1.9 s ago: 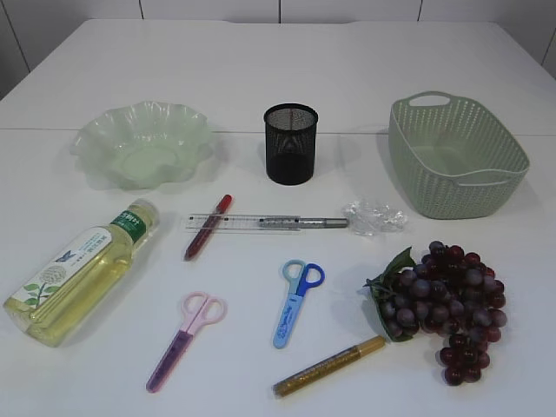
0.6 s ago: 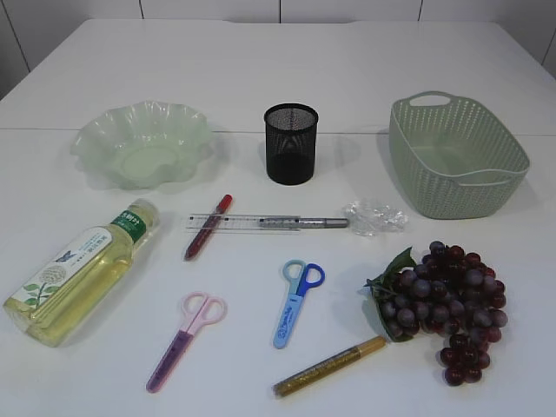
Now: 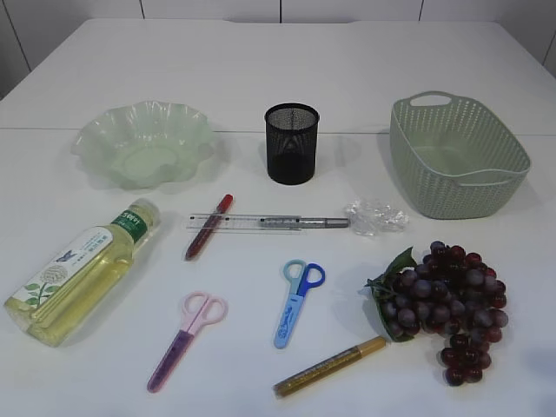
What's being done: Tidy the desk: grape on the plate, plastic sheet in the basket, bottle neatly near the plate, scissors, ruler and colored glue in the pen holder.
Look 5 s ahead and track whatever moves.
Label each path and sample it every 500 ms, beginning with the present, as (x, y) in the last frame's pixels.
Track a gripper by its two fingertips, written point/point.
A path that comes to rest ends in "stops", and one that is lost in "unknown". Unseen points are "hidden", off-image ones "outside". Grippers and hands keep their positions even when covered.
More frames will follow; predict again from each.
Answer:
robot's right gripper: outside outside outside (515, 278)/outside (482, 304)/(537, 317) (469, 313)/(521, 327) (468, 318)/(519, 329) (469, 326)/(520, 336) (466, 333)/(517, 343) (464, 331)/(513, 341) (482, 330)/(490, 332)

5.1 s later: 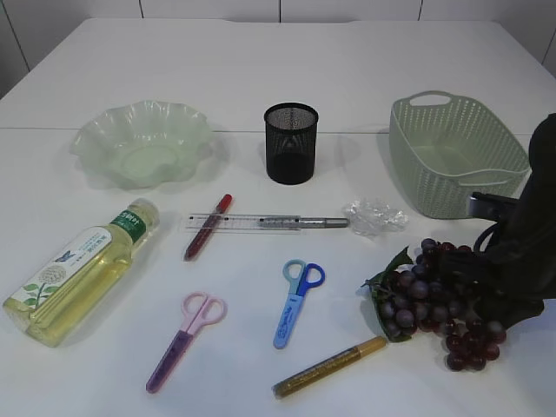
bunch of dark red grapes: (442, 299) (444, 290) (456, 264) (448, 230) (413, 209) (377, 178) (342, 147) (318, 130) (305, 125) (294, 122) (296, 123)
robot's left gripper: outside outside outside outside outside outside (25, 139)/(51, 158) (138, 130)/(160, 160) (221, 130)/(245, 167) (244, 131)/(269, 159) (264, 119)/(289, 147)
robot's right gripper: (482, 330)/(490, 332) (495, 298)/(502, 299) (502, 241)/(509, 243) (475, 201)/(482, 202) (481, 170)/(488, 170) (438, 79)/(445, 80) (387, 88)/(394, 90) (340, 79)/(347, 83) (319, 70)/(326, 74) (317, 69)/(324, 73) (312, 66)/(319, 71)

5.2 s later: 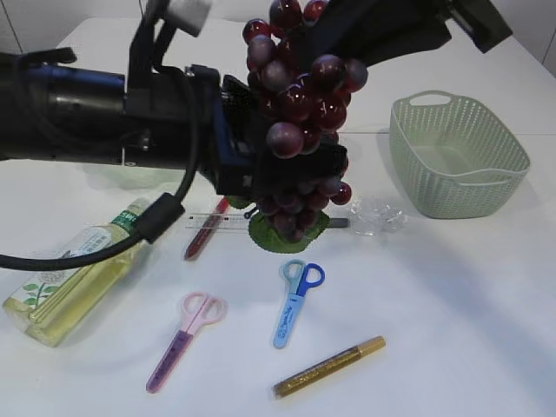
bunch of dark red grapes: (297, 123) (295, 124) (299, 129) (305, 140) (297, 149) (231, 117) (165, 85) (149, 80) (132, 74) (122, 84) (131, 111)
robot's left gripper: (310, 126)/(336, 157) (321, 141)/(336, 157) (324, 145)/(332, 154) (324, 145)/(332, 154) (319, 145)/(327, 153) (271, 140)/(280, 146) (171, 83)/(183, 87) (82, 1)/(96, 2) (114, 34)/(125, 35) (130, 80)/(141, 80) (121, 89)/(144, 89)
robot's right gripper: (309, 65)/(316, 69) (308, 64)/(315, 68) (321, 71)/(329, 75) (300, 60)/(352, 86) (325, 72)/(387, 91) (350, 81)/(411, 91) (363, 84)/(425, 89) (369, 85)/(430, 88) (376, 86)/(437, 87) stops

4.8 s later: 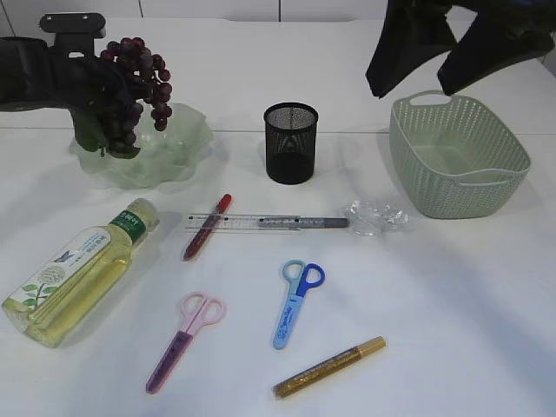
bunch of dark red grapes: (121, 96) (141, 126) (136, 127) stops
robot's left gripper: (126, 90)/(139, 90) (121, 87)/(146, 87) (120, 86)/(145, 85) (176, 31)/(194, 34) (158, 50)/(176, 53) (61, 118)/(88, 117) (16, 83)/(47, 81) outside outside outside outside
robot's right gripper: (378, 86)/(439, 86) (378, 86)/(439, 86) (378, 86)/(439, 86) (378, 86)/(439, 86) (378, 86)/(439, 86) (381, 86)/(442, 86) (450, 121)/(518, 117) (438, 177)/(497, 168) (417, 201)/(468, 180) (407, 182)/(448, 165) (360, 182)/(392, 170)

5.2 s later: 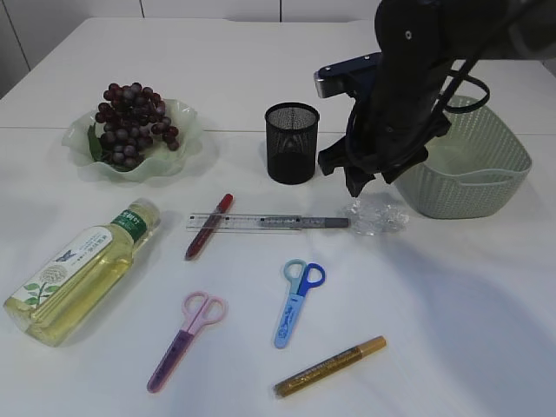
crumpled clear plastic sheet: (375, 217) (375, 217) (375, 217) (375, 217) (377, 219) (379, 223) (383, 220) (387, 218) (378, 199) (409, 145) (448, 85)
robot's right gripper: (353, 189)/(384, 178) (353, 203)/(382, 190) (358, 204)/(385, 189) (356, 200)/(383, 185) (355, 214)/(381, 199) (355, 221)/(381, 207) (365, 218)/(377, 211) (378, 216)/(379, 215) (373, 194)/(374, 193) (349, 113)/(350, 113) (410, 55)/(411, 55)

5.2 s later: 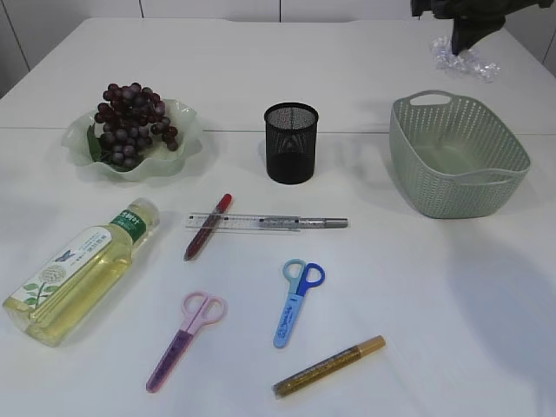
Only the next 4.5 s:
crumpled clear plastic sheet: (464, 61) (456, 97) (447, 133) (440, 162) stops
robot's left gripper: outside outside outside outside outside outside (3, 146)/(46, 151) (67, 225)/(108, 243) (72, 234)/(112, 253) (77, 223)/(115, 243)
robot's right gripper: (456, 49)/(457, 48) (470, 53)/(472, 53) (455, 57)/(486, 55) (461, 54)/(495, 52) (503, 86)/(544, 87) outside outside stops

